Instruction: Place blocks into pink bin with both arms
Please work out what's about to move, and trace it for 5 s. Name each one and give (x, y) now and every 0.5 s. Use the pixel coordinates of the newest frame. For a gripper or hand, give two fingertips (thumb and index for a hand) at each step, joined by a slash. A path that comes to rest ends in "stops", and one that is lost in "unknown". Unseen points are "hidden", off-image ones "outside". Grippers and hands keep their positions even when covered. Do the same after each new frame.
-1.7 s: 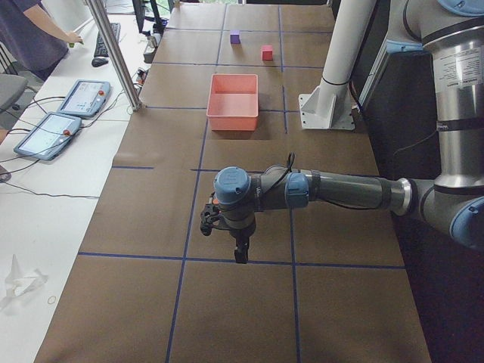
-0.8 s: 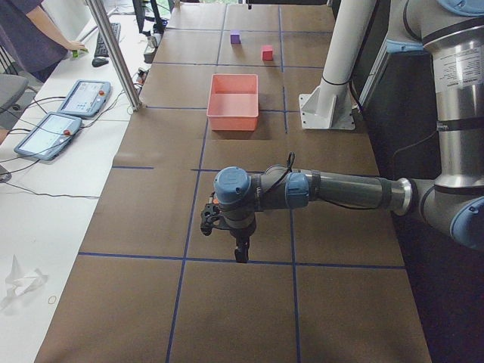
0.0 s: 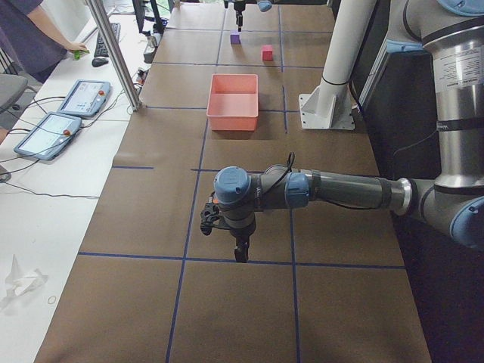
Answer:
purple block: (235, 37) (234, 37) (234, 37) (231, 41) (225, 57) (228, 72) (237, 88) (241, 95) stops
robot's left gripper: (245, 258)/(249, 231) (246, 258)/(249, 231) (246, 259)/(250, 232) (246, 259)/(250, 232) (245, 258)/(249, 231) (244, 257)/(248, 231) (243, 256)/(247, 229) (209, 233)/(219, 210) (197, 225)/(212, 206) (211, 213)/(226, 197) (216, 214)/(229, 197)
robot's right gripper: (240, 31)/(239, 24) (240, 36)/(238, 29) (239, 40)/(237, 34) (234, 41)/(232, 36) (226, 58)/(226, 54) (229, 72)/(230, 67) (240, 85)/(243, 78) (239, 83)/(242, 74) (232, 70)/(234, 61) (232, 61)/(233, 52) (232, 60)/(234, 52)

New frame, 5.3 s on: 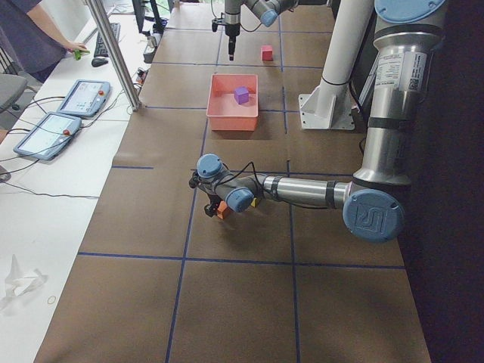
red block: (267, 53) (267, 53) (267, 53) (267, 53) (267, 53) (267, 53) (267, 53) (267, 53) (267, 53) (259, 56) (249, 60)
orange block: (222, 209) (219, 198) (214, 159) (210, 120) (226, 116) (244, 114) (245, 115) (245, 116) (245, 116) hidden hidden
green handheld tool: (79, 53) (79, 53) (79, 53) (78, 53) (76, 52) (75, 51) (62, 39) (47, 27) (42, 16) stops
human hand: (83, 46)/(90, 52) (83, 46)/(90, 52) (83, 46)/(89, 52) (82, 45)/(89, 51) (82, 45)/(88, 51) (81, 44)/(87, 51) (70, 32)/(75, 41) (57, 19)/(61, 29) (49, 7)/(53, 15) stops
robot's left gripper: (216, 214)/(229, 198) (214, 200)/(221, 190) (202, 159)/(208, 149) (209, 125)/(212, 114) (227, 104)/(229, 95) (238, 103)/(240, 89) (238, 103)/(241, 90) (238, 103)/(241, 89) (238, 103)/(241, 90) (239, 108)/(244, 94) (236, 123)/(245, 110)
robot's right gripper: (232, 60)/(234, 52) (231, 59)/(232, 51) (230, 54)/(230, 46) (238, 43)/(236, 35) (246, 39)/(243, 31) (252, 44)/(251, 37) (261, 49)/(259, 41) (269, 54)/(267, 45) (271, 56)/(269, 51) (265, 58)/(263, 53) (252, 61)/(252, 56)

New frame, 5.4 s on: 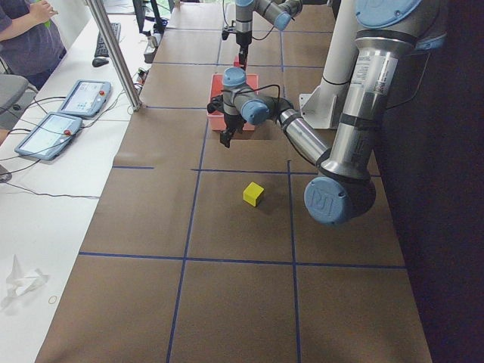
red block: (240, 63) (242, 85) (243, 107) (243, 108) (243, 108) (243, 108) hidden hidden hidden (243, 108) (243, 108)
yellow block: (253, 194) (253, 194) (253, 194) (253, 195) (254, 195) (254, 195) (244, 176) (234, 155) (229, 124) (229, 94) (228, 108)
robot's left gripper: (227, 147)/(239, 134) (227, 170)/(240, 156) (237, 189)/(249, 174) (248, 195)/(258, 179) (251, 199)/(261, 184) (250, 204)/(259, 188) (251, 200)/(257, 190) (235, 177)/(241, 167) (226, 126)/(230, 117) (230, 99)/(231, 90) (228, 109)/(231, 95)
robot's right gripper: (243, 71)/(245, 65) (241, 90)/(244, 82) (242, 93)/(246, 83) (245, 89)/(248, 80) (247, 85)/(250, 76) (247, 84)/(250, 75) (235, 69)/(238, 61) (231, 48)/(231, 40) (238, 25)/(235, 18) (246, 10)/(242, 3) (252, 7)/(247, 0)

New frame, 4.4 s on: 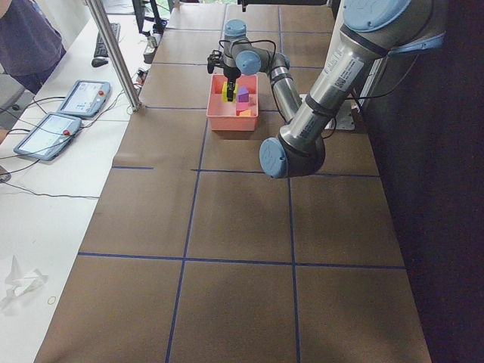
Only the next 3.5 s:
yellow block: (229, 92) (228, 106) (228, 116) hidden (228, 116) stops
robot's left gripper: (230, 102)/(232, 93) (229, 105)/(232, 92) (216, 133)/(224, 120) (202, 190)/(215, 172) (218, 256)/(229, 230) (229, 268)/(238, 240) stops
robot's right gripper: (245, 11)/(240, 4) (251, 7)/(246, 1) (258, 1)/outside outside stops

